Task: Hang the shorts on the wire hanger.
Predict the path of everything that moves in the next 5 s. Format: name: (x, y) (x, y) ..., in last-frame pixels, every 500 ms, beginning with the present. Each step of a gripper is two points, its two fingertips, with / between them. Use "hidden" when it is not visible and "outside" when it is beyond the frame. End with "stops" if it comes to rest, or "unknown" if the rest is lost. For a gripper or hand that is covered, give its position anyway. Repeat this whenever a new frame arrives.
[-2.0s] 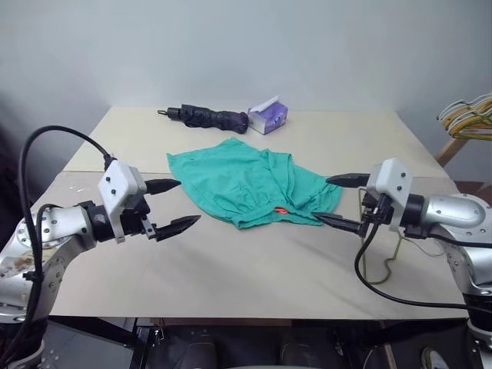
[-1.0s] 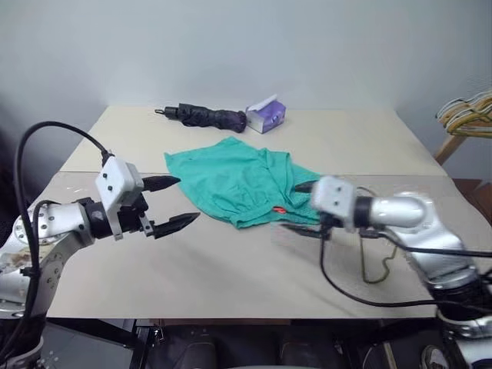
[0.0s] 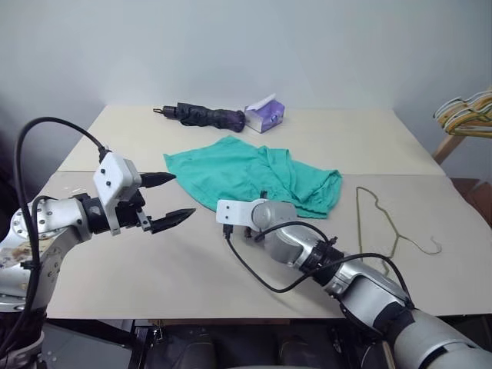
teal shorts: (252, 181) (258, 181) (259, 196) (265, 195) (264, 194) (258, 237) (252, 222) (245, 205) (240, 198) (229, 223) (225, 238)
olive green wire hanger: (384, 237) (384, 237) (380, 232) (377, 232) (365, 226) (353, 221) (348, 219) (343, 216) (338, 214) (346, 216) (354, 218)
left gripper: (176, 176)/(196, 209) (181, 184)/(196, 219) (174, 198)/(177, 231) (201, 192)/(201, 214) (192, 198)/(192, 201) (160, 251)/(159, 255) (165, 233)/(164, 238) (165, 216)/(164, 221) (163, 227)/(162, 231) (157, 298)/(156, 302) (154, 323)/(153, 328)
right gripper: (248, 216)/(246, 221) (275, 209)/(274, 214) (303, 205)/(303, 210) (305, 205)/(305, 210) (307, 211)/(307, 216) (325, 267)/(325, 275) (321, 245)/(322, 252) (312, 225)/(313, 232) (304, 220)/(305, 227) (296, 236)/(300, 244) (294, 234)/(298, 243)

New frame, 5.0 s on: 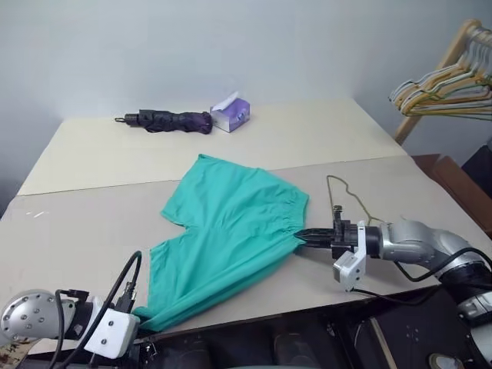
teal shorts: (225, 238) (228, 129) (230, 58) (226, 151) (223, 201) (222, 226) (226, 239) (229, 251) (224, 251) stops
olive green wire hanger: (354, 218) (360, 220) (372, 224) (354, 217) (349, 215) (350, 216) (358, 219) (364, 222) (359, 219) (373, 201) (408, 157)
left gripper: (154, 323)/(153, 328) (157, 85)/(157, 89) (133, 9)/(133, 13) (164, 142)/(163, 147) (163, 244)/(163, 249) (166, 289)/(165, 299) (171, 234)/(168, 267) (191, 176)/(192, 222) (228, 170)/(233, 210) (229, 166)/(236, 205) (229, 156)/(239, 191)
right gripper: (294, 234)/(298, 243) (303, 99)/(303, 105) (322, 18)/(322, 23) (306, 151)/(307, 158) (297, 215)/(299, 222) (303, 235)/(304, 245) (333, 224)/(324, 247) (365, 213)/(346, 242) (371, 235)/(353, 249) (375, 233)/(366, 238) (396, 207)/(392, 211)

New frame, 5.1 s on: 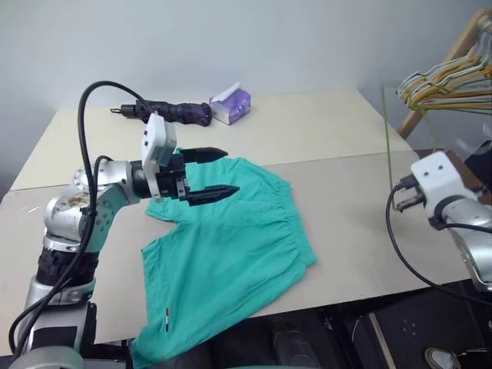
teal shorts: (221, 251) (208, 254) (201, 255) (197, 256) (194, 257) (192, 258) (194, 257) (201, 255) (203, 254) (206, 254) (212, 252)
olive green wire hanger: (415, 148) (327, 134) (302, 154) (294, 155) (287, 151) (284, 165) (289, 176) (294, 178) (295, 188) (311, 205) (342, 215)
left gripper: (228, 154)/(240, 188) (231, 121)/(245, 151) (250, 168)/(258, 195) (247, 182)/(250, 200) (243, 184)/(244, 191) (235, 190)/(235, 193) (235, 196)/(235, 199) (238, 193)/(238, 197) (235, 190)/(235, 201) (227, 178)/(227, 206) (211, 179)/(215, 212)
right gripper: (400, 201)/(397, 206) (374, 146)/(374, 150) (348, 153)/(347, 158) (342, 155)/(341, 167) (338, 155)/(335, 176) (342, 160)/(331, 196) (343, 177)/(334, 213) (325, 189)/(321, 218) (326, 214)/(324, 219) (338, 241)/(337, 245) (349, 263)/(349, 266)

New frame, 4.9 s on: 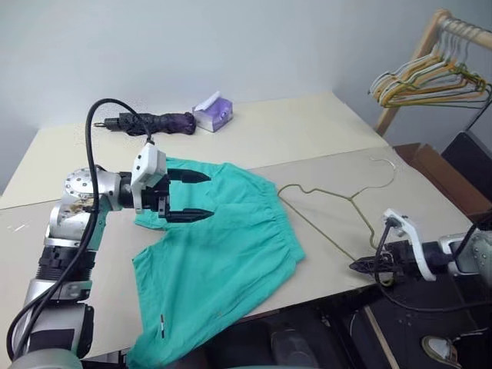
teal shorts: (210, 253) (221, 251) (226, 250) (230, 249) (228, 249) (225, 246) (212, 248) (204, 254) (201, 254) stops
olive green wire hanger: (342, 215) (340, 212) (335, 215) (322, 207) (309, 200) (298, 180) (268, 179) (259, 184) (264, 179) (259, 173) (255, 170)
left gripper: (211, 179)/(214, 213) (209, 176)/(215, 211) (208, 179)/(214, 214) (206, 178)/(212, 212) (206, 173)/(213, 208) (207, 162)/(214, 197) (211, 129)/(213, 171) (231, 169)/(223, 200) (226, 183)/(225, 192) (219, 192)/(219, 195) (213, 194)/(213, 198)
right gripper: (350, 264)/(350, 268) (345, 258)/(344, 261) (347, 264)/(347, 267) (334, 252)/(334, 255) (325, 241)/(324, 245) (326, 217)/(324, 221) (308, 206)/(307, 210) (302, 213)/(301, 217) (307, 210)/(306, 214) (338, 192)/(323, 211) (355, 200)/(331, 219)

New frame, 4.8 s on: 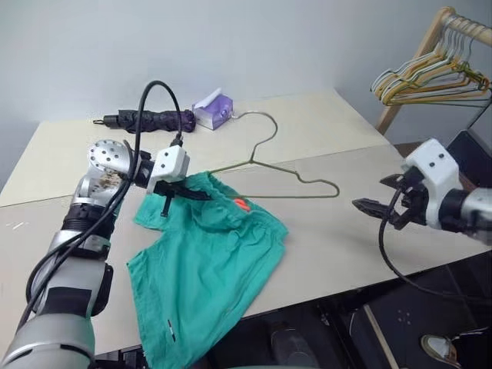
teal shorts: (200, 257) (200, 255) (204, 256) (209, 256) (218, 257) (229, 258) (232, 258) (235, 261) (221, 260) (209, 260) (206, 261)
olive green wire hanger: (253, 174) (258, 165) (257, 165) (257, 165) (253, 175) (246, 192) (234, 201) (235, 204) (222, 196) (212, 188) (213, 185)
left gripper: (212, 195)/(212, 199) (215, 193)/(215, 196) (216, 193)/(216, 196) (217, 192)/(217, 196) (212, 197)/(212, 201) (204, 206)/(204, 210) (195, 208)/(194, 212) (199, 205)/(198, 209) (185, 204)/(185, 207) (174, 202)/(173, 206) (173, 201)/(173, 205)
right gripper: (380, 181)/(352, 202) (318, 228)/(298, 245) (303, 230)/(292, 241) (288, 231)/(285, 238) (289, 227)/(290, 232) (301, 220)/(302, 224) (300, 228)/(302, 232) (309, 238)/(309, 241) (323, 228)/(315, 242) (314, 213)/(302, 231) (283, 221)/(278, 233)

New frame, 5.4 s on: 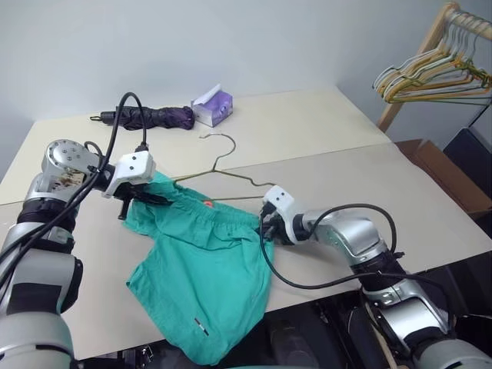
teal shorts: (203, 262) (210, 258) (219, 253) (224, 251) (237, 241) (251, 232) (259, 228) (264, 229) (268, 236) (279, 235) (286, 234)
olive green wire hanger: (213, 182) (214, 184) (217, 188) (222, 191) (234, 181) (250, 170) (258, 165) (262, 165) (271, 171) (302, 173) (321, 175)
left gripper: (173, 201)/(172, 204) (172, 202)/(172, 205) (171, 201)/(170, 205) (172, 202)/(171, 206) (186, 198)/(186, 202) (205, 191)/(204, 195) (212, 186)/(211, 189) (215, 186)/(214, 189) (213, 165)/(211, 187) (203, 129)/(215, 154) (198, 108)/(218, 135)
right gripper: (258, 228)/(259, 234) (269, 220)/(271, 225) (288, 210)/(289, 215) (295, 206)/(296, 209) (309, 183)/(303, 191) (329, 156)/(314, 180) (321, 154)/(309, 180) (304, 171)/(298, 186) (306, 196)/(304, 200) (327, 210)/(326, 214) (339, 218)/(339, 222)

